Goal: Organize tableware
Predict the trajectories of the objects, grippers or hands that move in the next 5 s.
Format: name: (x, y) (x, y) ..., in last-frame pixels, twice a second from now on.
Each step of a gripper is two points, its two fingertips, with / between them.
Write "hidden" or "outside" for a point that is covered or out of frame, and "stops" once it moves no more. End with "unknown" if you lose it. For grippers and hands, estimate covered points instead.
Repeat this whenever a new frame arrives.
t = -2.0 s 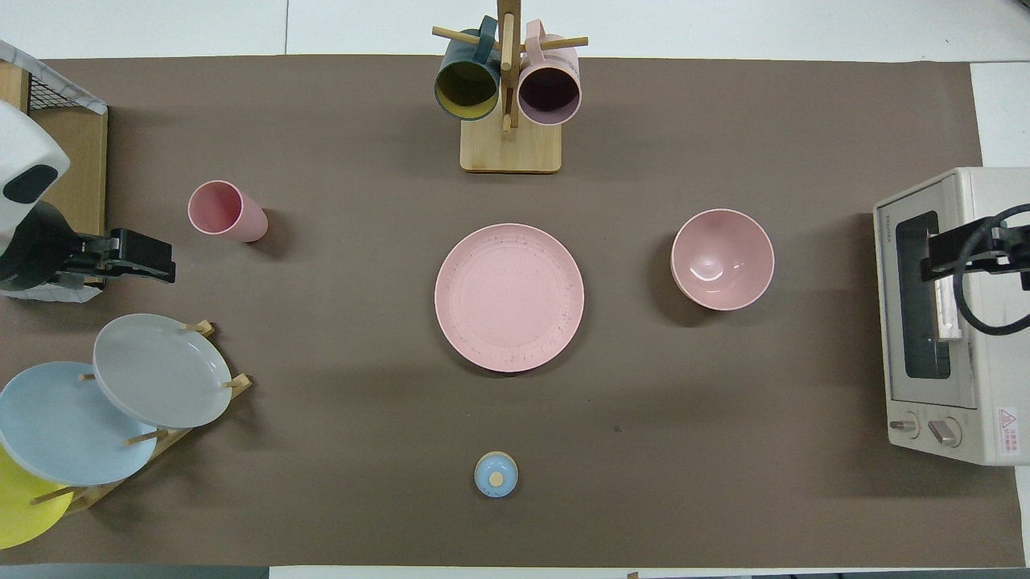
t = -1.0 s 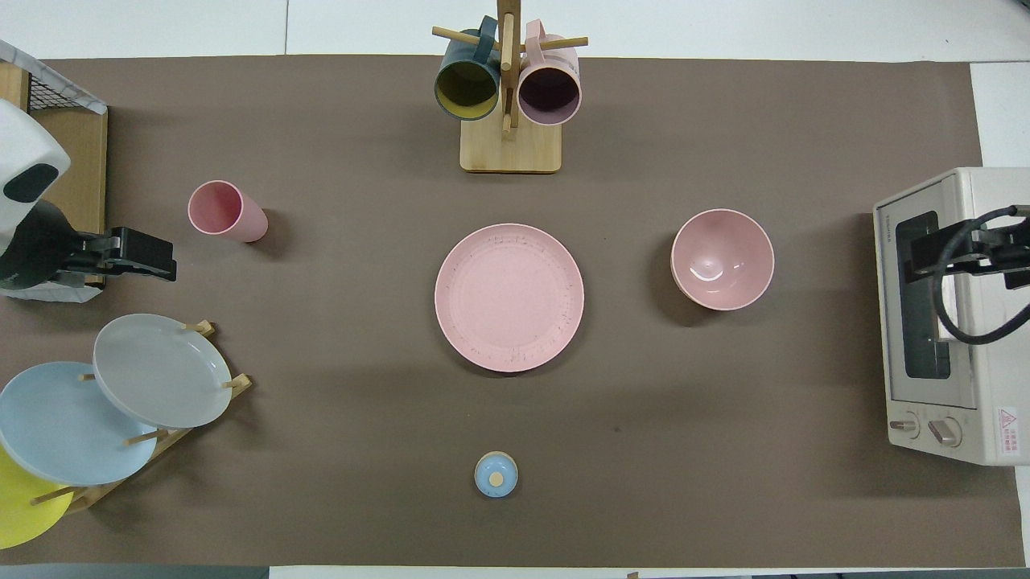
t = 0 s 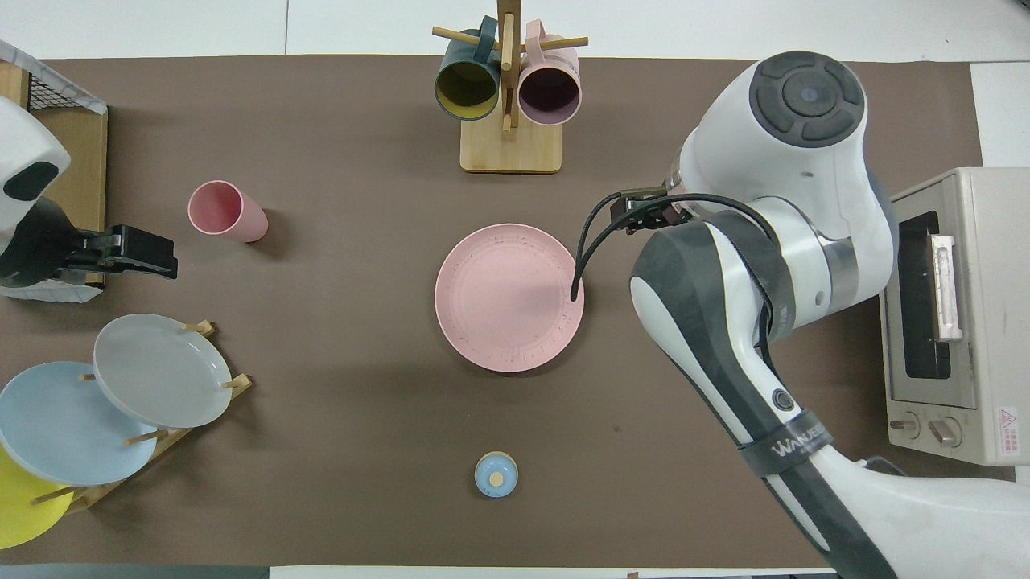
pink bowl: hidden hidden (723, 259) (723, 259) (720, 259) (714, 258) hidden (512, 296) stops
robot's left gripper: (167, 266)/(80, 272) (169, 266)/(82, 273) (171, 265)/(85, 271) (173, 255)/(87, 261) (173, 249)/(88, 255) (174, 249)/(89, 255) (192, 221)/(112, 227) (247, 169)/(182, 176) (267, 190)/(209, 195) (262, 204)/(209, 208) (260, 212)/(235, 214)
robot's right gripper: (700, 223)/(631, 226) (696, 247)/(633, 250) (712, 262)/(655, 262) (697, 277)/(655, 277) (683, 284)/(667, 285) (667, 286)/(664, 287) (615, 271)/(611, 272) (477, 288)/(474, 288) (465, 295)/(463, 295) (463, 290)/(460, 290) (471, 287)/(456, 287)

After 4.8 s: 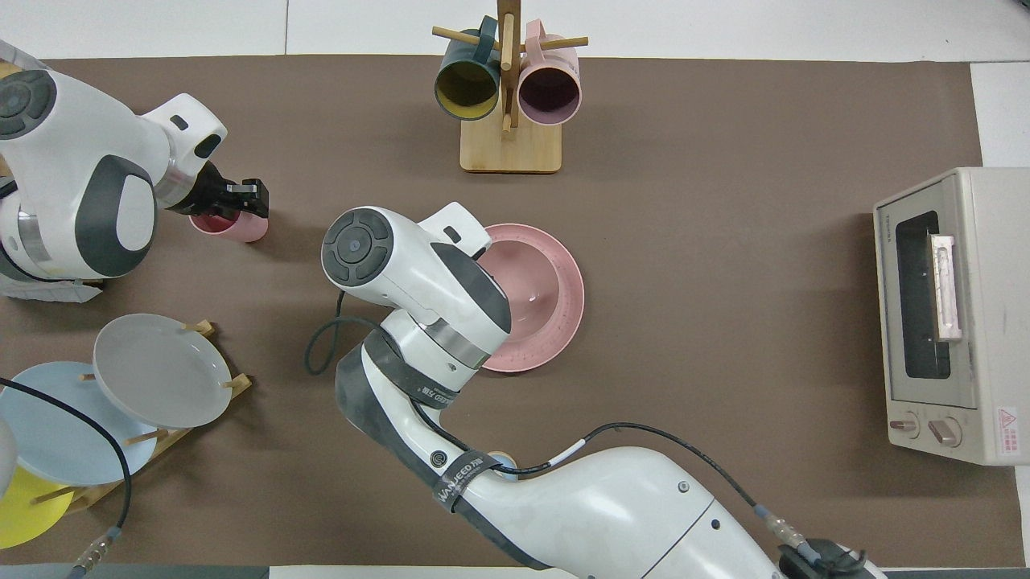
pink cup: (227, 211) (217, 211) (209, 211) hidden hidden hidden hidden hidden hidden (513, 294) (513, 294)
robot's left gripper: (261, 208)/(229, 211) (245, 210)/(242, 211) (254, 208)/(251, 208) (425, 260)/(422, 261) (523, 309)/(520, 310) (536, 307)/(533, 308) (533, 295)/(530, 296) (537, 292)/(524, 296) (554, 274)/(494, 293) (436, 240)/(364, 258) (218, 231)/(131, 243)
robot's right gripper: (464, 289)/(459, 289) (500, 276)/(453, 273) (618, 223)/(543, 219) (775, 217)/(693, 217) (967, 260)/(876, 258) outside/(991, 269) outside/(1004, 269) outside/(984, 273) outside/(965, 275) stops

